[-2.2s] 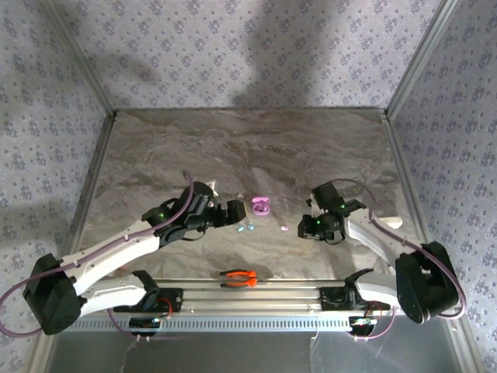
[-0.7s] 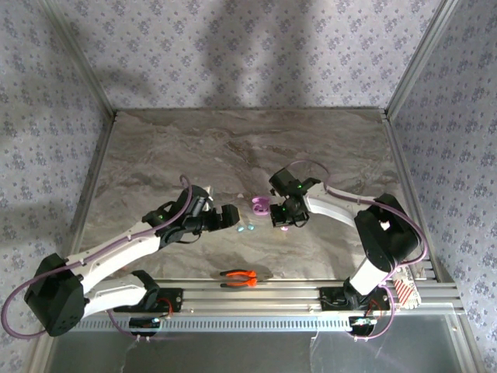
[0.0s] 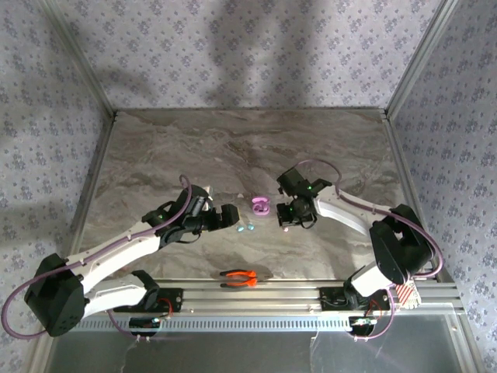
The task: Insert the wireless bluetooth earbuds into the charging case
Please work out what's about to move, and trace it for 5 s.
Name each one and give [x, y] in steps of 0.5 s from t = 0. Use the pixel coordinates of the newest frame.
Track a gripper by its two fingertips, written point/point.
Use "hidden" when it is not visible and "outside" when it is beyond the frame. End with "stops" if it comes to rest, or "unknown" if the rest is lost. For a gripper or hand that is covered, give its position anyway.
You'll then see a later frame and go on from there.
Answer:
robot's left gripper: [213, 222]/[236, 215] [214, 222]/[236, 216] [213, 224]/[236, 217] [213, 224]/[236, 217] [213, 223]/[236, 217] [207, 226]/[229, 218] [202, 228]/[224, 219] stops
robot's right gripper: [284, 222]/[285, 222] [287, 225]/[288, 225] [285, 229]/[290, 228] [290, 225]/[295, 225] [289, 223]/[297, 222] [278, 222]/[287, 217] [281, 223]/[287, 218] [282, 225]/[287, 220] stops

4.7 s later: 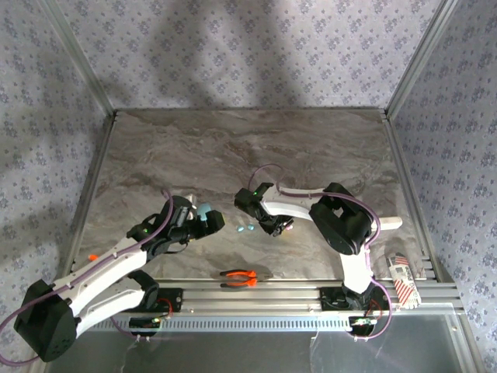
pink earbud: [290, 227] [290, 226] [283, 214] hidden hidden hidden hidden hidden hidden hidden hidden
robot's left gripper: [200, 230]/[222, 221] [200, 230]/[221, 221] [200, 228]/[221, 219] [207, 225]/[228, 217] [215, 217]/[236, 210] stops
robot's right gripper: [284, 226]/[288, 223] [285, 224]/[288, 222] [279, 211]/[282, 210] [267, 207]/[270, 207] [261, 200]/[264, 200] [257, 202]/[259, 202] [254, 200]/[257, 200] [254, 201]/[257, 202] stops

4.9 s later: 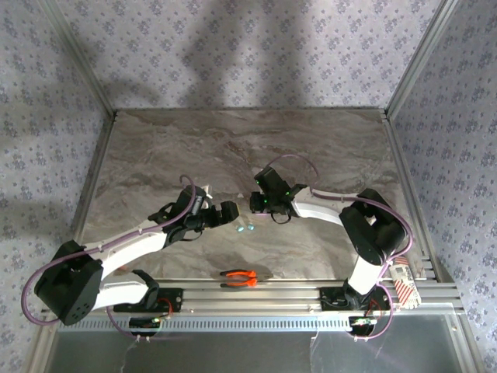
robot's left gripper: [216, 218]/[236, 211] [216, 218]/[236, 211] [216, 218]/[236, 211] [216, 219]/[236, 211] [217, 221]/[239, 215] [214, 215]/[236, 209] [211, 201]/[233, 193] [215, 202]/[236, 193] [214, 205]/[235, 197] [215, 206]/[235, 198] [221, 199]/[237, 193]
robot's right gripper: [253, 204]/[256, 204] [253, 205]/[257, 205] [253, 205]/[258, 205] [254, 203]/[260, 204] [265, 197]/[272, 197] [290, 205]/[301, 206] [280, 224]/[282, 224] [273, 224]/[273, 224] [268, 217]/[269, 217] [269, 208]/[269, 208] [269, 207]/[269, 207]

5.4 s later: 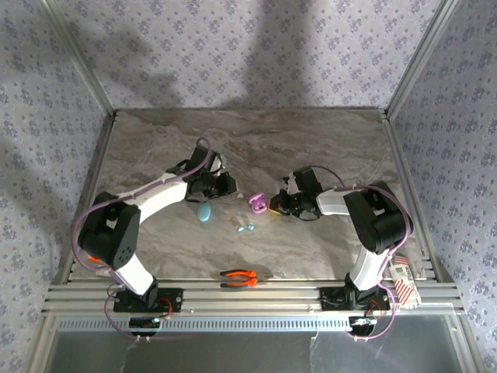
pink charging case: [259, 204] [259, 204] [259, 204] [259, 207] [259, 207] [259, 207] [263, 206] [274, 199] [304, 183] stops
robot's left gripper: [233, 190]/[235, 189] [247, 190]/[248, 189] [253, 196]/[254, 195] [254, 199]/[256, 199] [224, 203]/[238, 200] [190, 224]/[212, 215] [188, 226]/[210, 217] [188, 227]/[209, 218] [189, 230]/[211, 220] [193, 219]/[216, 209] [193, 203]/[217, 193]
robot's right gripper: [269, 207]/[269, 207] [269, 207]/[269, 207] [269, 207]/[269, 207] [272, 209]/[272, 209] [265, 208]/[276, 209] [250, 210]/[273, 200] [253, 209]/[269, 200] [267, 199]/[281, 195] [297, 182]/[311, 181] [292, 180]/[317, 179] [287, 178]/[314, 178]

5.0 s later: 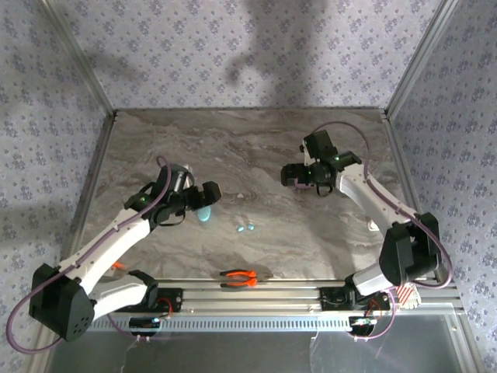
light blue charging case: [204, 212] [204, 212] [204, 212] [204, 212] [205, 212] [206, 212] [208, 212] [208, 212] [211, 211] [223, 210] [231, 204]
robot's left gripper: [193, 202]/[217, 193] [192, 198]/[216, 188] [192, 202]/[215, 192] [191, 210]/[214, 201] [199, 216]/[221, 211] [201, 211]/[219, 209] [202, 212]/[214, 211] [204, 212]/[213, 211] [206, 210]/[216, 208] [218, 209]/[226, 206] [226, 204]/[232, 200]
robot's right gripper: [287, 179]/[314, 179] [283, 175]/[308, 178] [266, 184]/[290, 183] [264, 206]/[289, 202] [271, 202]/[297, 200] [275, 202]/[301, 200] [275, 203]/[296, 202] [274, 203]/[294, 203] [272, 208]/[291, 209] [264, 203]/[281, 206] [253, 202]/[264, 207]

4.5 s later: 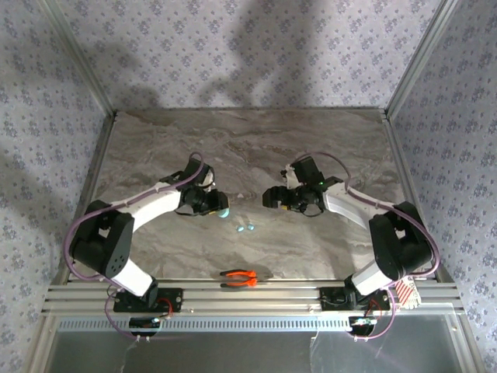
light blue charging case: [223, 210] [231, 204] [235, 202] [235, 201] [235, 201] [235, 200] [235, 200] [235, 201] [235, 202] [236, 203] [239, 202]
robot's left gripper: [218, 209]/[226, 207] [226, 204]/[232, 200] [230, 201]/[235, 196] [230, 201]/[235, 197] [229, 201]/[234, 197] [230, 201]/[235, 197] [230, 201]/[235, 197] [230, 201]/[234, 197] [229, 202]/[234, 198] [230, 202]/[235, 198] [236, 201]/[241, 197]
robot's right gripper: [264, 203]/[281, 206] [253, 202]/[264, 207] [243, 202]/[252, 208] [239, 201]/[247, 207] [240, 200]/[248, 207] [246, 199]/[254, 206] [237, 199]/[245, 205] [237, 200]/[245, 206] [241, 202]/[248, 209] [245, 205]/[253, 211] [249, 196]/[256, 201]

